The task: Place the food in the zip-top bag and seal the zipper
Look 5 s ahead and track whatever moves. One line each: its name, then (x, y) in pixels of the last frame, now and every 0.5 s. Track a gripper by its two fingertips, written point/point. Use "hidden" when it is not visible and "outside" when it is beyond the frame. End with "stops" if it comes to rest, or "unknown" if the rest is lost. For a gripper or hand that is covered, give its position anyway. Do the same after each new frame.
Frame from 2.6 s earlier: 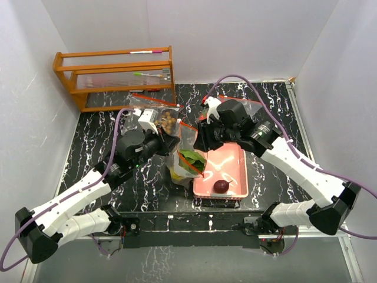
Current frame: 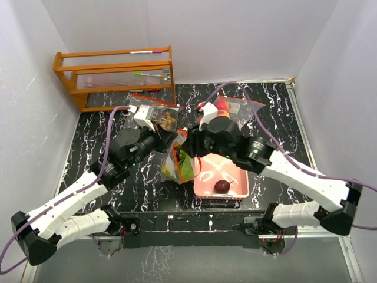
zip-top bag with banana and greens: (180, 159) (180, 166) (182, 177) (181, 177) (181, 178) (180, 178) (183, 174) (187, 166) (188, 164) (186, 166) (183, 169)
robot's left gripper: (177, 133)/(178, 133) (191, 139)/(194, 140) (174, 137)/(191, 143) (162, 133)/(179, 141) (163, 131)/(177, 140) (161, 130)/(174, 139) (150, 127)/(170, 143) (155, 127)/(170, 144) (164, 138)/(176, 157) (165, 135)/(177, 156) (184, 149)/(184, 150)
robot's right gripper: (182, 146)/(189, 143) (197, 144)/(215, 140) (197, 141)/(215, 138) (195, 158)/(210, 154) (191, 160)/(203, 156) (190, 160)/(193, 159) (178, 144)/(179, 143) (173, 138)/(174, 136) (173, 140)/(174, 138) (175, 143)/(175, 142) (175, 144)/(175, 143)

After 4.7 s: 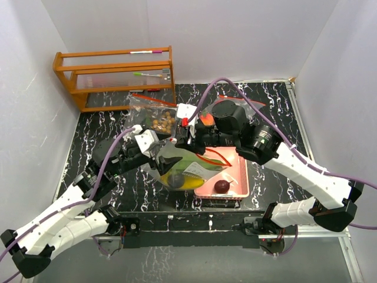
zip-top bag with banana and greens: (185, 167) (182, 171) (179, 175) (177, 179) (177, 181) (177, 180) (177, 181) (177, 180) (177, 178) (177, 178) (184, 179)
robot's left gripper: (172, 136)/(183, 157) (183, 149)/(184, 150) (180, 161)/(180, 162) (179, 169)/(179, 170) (179, 168)/(179, 169) (180, 166)/(180, 167) (179, 165)/(180, 166) (179, 165)/(179, 166) (178, 165)/(178, 166) (174, 160)/(174, 161) (178, 156)/(179, 166)
robot's right gripper: (175, 144)/(175, 143) (176, 143)/(177, 141) (183, 150)/(188, 130) (182, 167)/(182, 147) (175, 162)/(177, 148) (171, 160)/(172, 151) (170, 158)/(171, 155) (169, 161)/(170, 154) (168, 157)/(169, 154) stops

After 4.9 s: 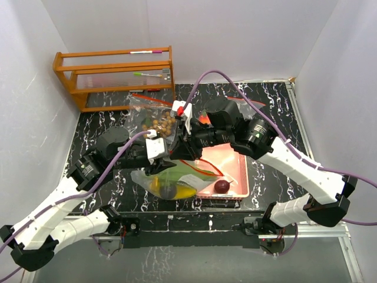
zip-top bag with banana and greens: (177, 178) (185, 178) (180, 176) (180, 175) (182, 174) (185, 173) (188, 172) (189, 176) (191, 181) (187, 176) (184, 171)
robot's left gripper: (176, 157)/(177, 164) (180, 160)/(180, 161) (179, 159)/(179, 160) (175, 155)/(175, 156) (174, 142)/(178, 157) (177, 151)/(177, 151) (177, 146)/(177, 147) (175, 144)/(176, 146) (180, 145)/(181, 156) (182, 154)/(183, 159) (184, 153)/(184, 154)
robot's right gripper: (169, 156)/(170, 154) (169, 157)/(169, 154) (171, 155)/(172, 153) (173, 151)/(174, 148) (175, 154)/(176, 152) (175, 155)/(176, 152) (179, 150)/(180, 147) (179, 147)/(180, 145) (179, 157)/(180, 155) (178, 153)/(179, 150) (179, 154)/(180, 151)

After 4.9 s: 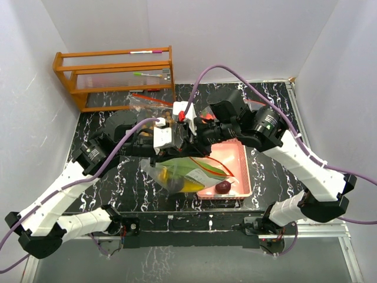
zip-top bag with banana and greens: (184, 172) (178, 169) (170, 167) (171, 167) (173, 167) (173, 166) (173, 166) (173, 166) (173, 166) (175, 166) (179, 167)
robot's left gripper: (184, 155)/(184, 156) (180, 149)/(180, 149) (175, 145)/(175, 146) (175, 145)/(175, 146) (175, 145)/(175, 146) (175, 145)/(176, 146) (175, 145)/(175, 146) (175, 145)/(175, 146) (175, 145)/(175, 146) (175, 144)/(176, 148) (178, 147)/(178, 148)
robot's right gripper: (179, 155)/(179, 152) (180, 149)/(181, 146) (184, 149)/(189, 138) (183, 147)/(189, 128) (174, 142)/(176, 133) (174, 143)/(176, 134) (173, 152)/(174, 139) (174, 147)/(175, 140) (174, 142)/(175, 138) (172, 141)/(173, 138) (175, 146)/(175, 143)

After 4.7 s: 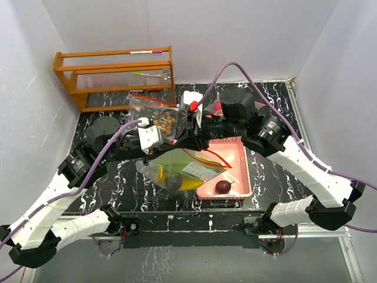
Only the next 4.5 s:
zip-top bag with banana and greens: (180, 167) (178, 166) (172, 163) (166, 159) (160, 155) (161, 153) (166, 146) (168, 149) (161, 150) (161, 150)
robot's left gripper: (176, 146)/(177, 147) (176, 143)/(177, 144) (174, 137)/(175, 138) (171, 136)/(171, 137) (159, 129)/(159, 129) (157, 125)/(157, 126) (167, 120)/(167, 121) (164, 116)/(167, 117) (150, 120)/(171, 132) (147, 130)/(169, 138)
robot's right gripper: (174, 144)/(174, 141) (175, 144)/(176, 141) (177, 139)/(178, 135) (181, 142)/(182, 139) (194, 138)/(196, 136) (199, 138)/(203, 133) (194, 136)/(212, 122) (201, 131)/(221, 121) (199, 132)/(220, 125) (206, 128)/(228, 129)

